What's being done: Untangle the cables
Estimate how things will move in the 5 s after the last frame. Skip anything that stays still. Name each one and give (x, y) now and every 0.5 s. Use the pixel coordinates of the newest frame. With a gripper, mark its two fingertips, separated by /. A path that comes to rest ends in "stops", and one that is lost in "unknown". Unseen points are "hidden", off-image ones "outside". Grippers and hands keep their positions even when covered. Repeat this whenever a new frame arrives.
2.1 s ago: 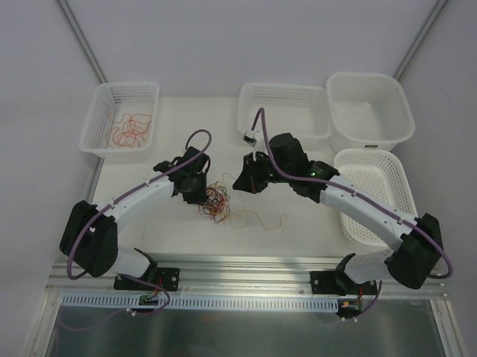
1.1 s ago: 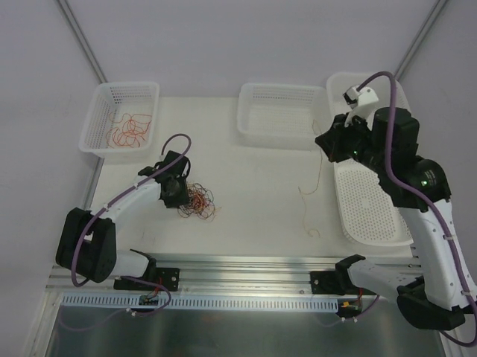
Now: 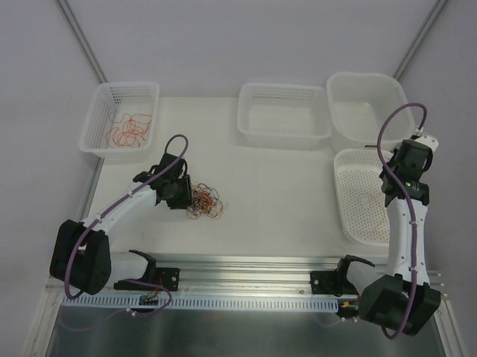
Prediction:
tangled cable bundle: (204, 202) (206, 202) (211, 201) (211, 201) (210, 201) (209, 202) (208, 202) (209, 202) (206, 200) (191, 197) (169, 187)
thin yellow cable: (207, 202) (209, 202) (214, 201) (214, 201) (214, 201) (213, 202) (213, 203) (221, 200) (255, 183) (280, 174) (354, 196)
thin red cable: (204, 202) (206, 202) (211, 201) (211, 201) (210, 201) (209, 202) (208, 202) (209, 202) (206, 200) (191, 197) (169, 187)
long thin red cable: (204, 202) (206, 202) (211, 201) (211, 201) (210, 201) (209, 202) (208, 202) (209, 202) (206, 200) (191, 197) (169, 187)
thin black cable: (204, 202) (206, 202) (211, 201) (211, 201) (210, 201) (209, 202) (208, 202) (209, 202) (206, 200) (191, 197) (169, 187)
robot's left gripper: (187, 206)/(194, 205) (189, 208)/(195, 207) (195, 207)/(201, 206) (207, 210)/(213, 209) (200, 204)/(211, 201) (197, 206)/(211, 201) (197, 205)/(212, 201) (194, 207)/(208, 203) (191, 204)/(204, 199) (176, 202)/(190, 196) (153, 192)/(166, 184)
robot's right gripper: (394, 172)/(394, 172) (374, 185)/(381, 194) (340, 165)/(364, 179) (257, 195)/(275, 189) (222, 199)/(234, 192) (220, 208)/(226, 202) (224, 213)/(224, 213) (237, 209)/(237, 209) (303, 169)/(303, 169) (359, 157)/(359, 157) (395, 158)/(395, 158)

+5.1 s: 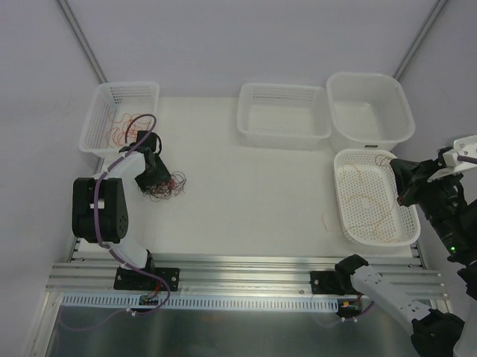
tangled cable bundle: (165, 186) (189, 198) (198, 202) stops
thin yellow cable: (365, 199) (348, 203) (333, 207) (322, 214) (319, 216) (319, 216) (320, 216) (326, 213) (358, 199) (367, 203) (366, 201)
thin red cable: (165, 186) (189, 198) (198, 202) stops
long thin red cable: (165, 186) (189, 198) (198, 202) stops
thin black cable: (165, 186) (189, 198) (198, 202) stops
robot's left gripper: (152, 190)/(165, 183) (172, 199)/(187, 193) (177, 201)/(201, 195) (165, 197)/(190, 197) (157, 196)/(184, 195) stops
robot's right gripper: (394, 158)/(394, 158) (381, 157)/(381, 157) (379, 181)/(379, 181) (355, 173)/(378, 187) (288, 197)/(309, 194) (268, 235)/(279, 231) (276, 241)/(282, 239) (284, 233)/(284, 233) (353, 174)/(353, 174) (368, 178)/(368, 178) (354, 169)/(373, 182)

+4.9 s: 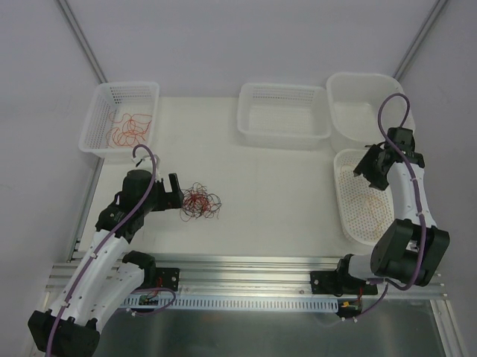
tangled cable bundle: (200, 202) (200, 202) (201, 202) (204, 203) (220, 204) (227, 205) (226, 202) (215, 200) (197, 200) (183, 204) (182, 201)
thin red cable: (200, 202) (200, 202) (201, 202) (204, 203) (220, 204) (227, 205) (229, 201) (276, 166) (287, 153) (312, 139) (337, 124)
long thin red cable: (199, 202) (199, 202) (199, 202) (204, 203) (220, 204) (227, 205) (225, 202) (213, 199) (194, 200) (180, 202) (177, 199)
thin black cable: (200, 202) (200, 202) (201, 202) (204, 203) (220, 204) (227, 205) (226, 202) (215, 200) (197, 200) (183, 204) (182, 201)
robot's left gripper: (156, 196)/(182, 194) (163, 201)/(189, 199) (176, 206)/(196, 200) (202, 205)/(203, 205) (219, 198)/(220, 198) (222, 198)/(223, 198) (213, 199)/(214, 199) (185, 204)/(186, 204) (165, 198)/(166, 197) (154, 204)/(155, 203) (159, 201)/(161, 200)
robot's right gripper: (357, 176)/(370, 184) (313, 166)/(335, 171) (256, 199)/(274, 193) (251, 202)/(269, 195) (239, 200)/(251, 192) (226, 201)/(232, 199) (238, 199)/(238, 199) (304, 133)/(304, 133) (334, 116)/(334, 116) (356, 98)/(356, 98) (342, 102)/(342, 102)

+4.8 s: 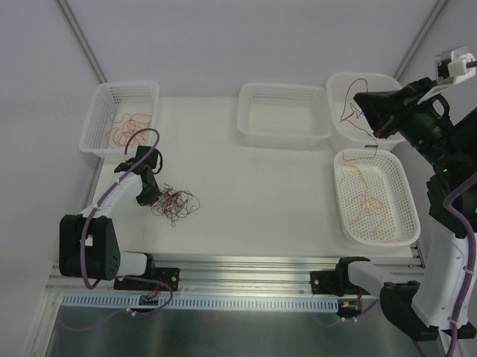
tangled cable bundle: (175, 204) (193, 197) (197, 196) (197, 196) (197, 196) (197, 196) (197, 196) (196, 196) (196, 195) (209, 193) (256, 175)
thin red cable: (358, 120) (304, 129) (314, 85) (297, 103) (282, 119) stops
long thin red cable: (171, 201) (186, 196) (193, 199) (193, 199) (193, 199) (193, 199) (194, 198) (195, 198) (195, 196) (207, 191) (205, 163)
thin black cable: (175, 204) (191, 198) (194, 199) (194, 199) (194, 199) (194, 199) (194, 199) (194, 199) (193, 197) (203, 193) (239, 173)
robot's left gripper: (150, 203)/(151, 203) (177, 201)/(181, 199) (187, 204)/(207, 199) (186, 207)/(207, 201) (184, 208)/(206, 201) (181, 197)/(203, 190) (176, 198)/(193, 191) (185, 200)/(186, 200) (187, 196)/(188, 195) (188, 176)/(189, 175) (151, 147)/(152, 147)
robot's right gripper: (358, 93)/(358, 93) (329, 98)/(329, 98) (322, 56)/(322, 56) (306, 54)/(306, 54) (283, 100)/(299, 105) (251, 153)/(267, 150) (235, 180)/(251, 176) (217, 186)/(232, 181) (200, 197)/(213, 193) (221, 197)/(221, 197) (279, 182)/(279, 182)

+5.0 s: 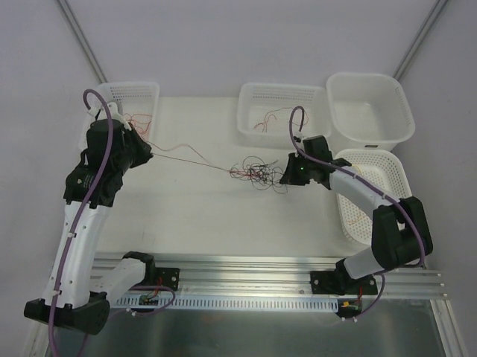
tangled cable bundle: (259, 174) (282, 166) (291, 156) (304, 151) (285, 174) (271, 191) (269, 193) (269, 193) (269, 193) (264, 193) (262, 193)
long thin red cable: (205, 161) (200, 158) (198, 162) (214, 174) (214, 194) (207, 203) (205, 204) (205, 204) (211, 199) (214, 191) (218, 204)
thin black cable: (241, 171) (214, 164) (215, 168) (206, 187) (210, 210) (204, 212) (202, 211) (202, 212) (205, 203) (216, 185) (226, 188)
robot's left gripper: (148, 146)/(149, 146) (112, 144)/(113, 144) (113, 158)/(114, 157) (126, 200)/(127, 199) (138, 197)/(139, 196) (151, 198)/(158, 193) (159, 201)/(176, 191) (164, 203)/(178, 193) (168, 210)/(180, 201) (173, 208)/(185, 199) (182, 185)/(199, 186)
robot's right gripper: (282, 181)/(282, 181) (312, 172)/(312, 172) (321, 160)/(321, 160) (352, 138)/(352, 138) (321, 158)/(321, 158) (286, 183)/(302, 181) (227, 198)/(239, 191) (206, 206)/(211, 203) (211, 200)/(211, 200) (223, 159)/(223, 159) (235, 177)/(235, 177)

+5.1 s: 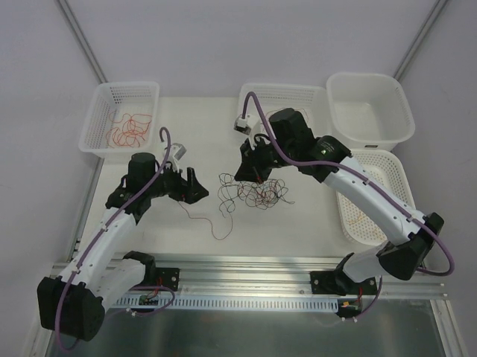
tangled cable bundle: (262, 193) (262, 193) (262, 193) (262, 193) (262, 193) (262, 193) (262, 193) (262, 193) (262, 193) (263, 193) (271, 199)
long thin red cable: (220, 210) (218, 209) (216, 207) (212, 201) (211, 208) (212, 216) (212, 216) (212, 216) (212, 216) (212, 212) (217, 198)
thin black cable: (229, 191) (242, 181) (258, 168) (293, 151) (331, 125) (379, 114) (354, 124) stops
robot's left gripper: (192, 185)/(208, 191) (215, 188)/(225, 199) (222, 194)/(223, 194) (200, 197)/(201, 197) (188, 188)/(201, 187) (176, 192)/(200, 192) (182, 194)/(204, 195) (202, 183)/(223, 188) (228, 179)/(248, 187) (237, 183)/(239, 184) (202, 159)/(203, 159)
robot's right gripper: (236, 178)/(236, 178) (238, 179)/(238, 179) (253, 166)/(253, 166) (326, 129)/(326, 129) (343, 107)/(343, 107) (397, 78)/(397, 78) (374, 99)/(391, 108) (313, 126)/(331, 130) (269, 187)/(286, 188) (263, 193)/(271, 193) (281, 200)/(281, 200)

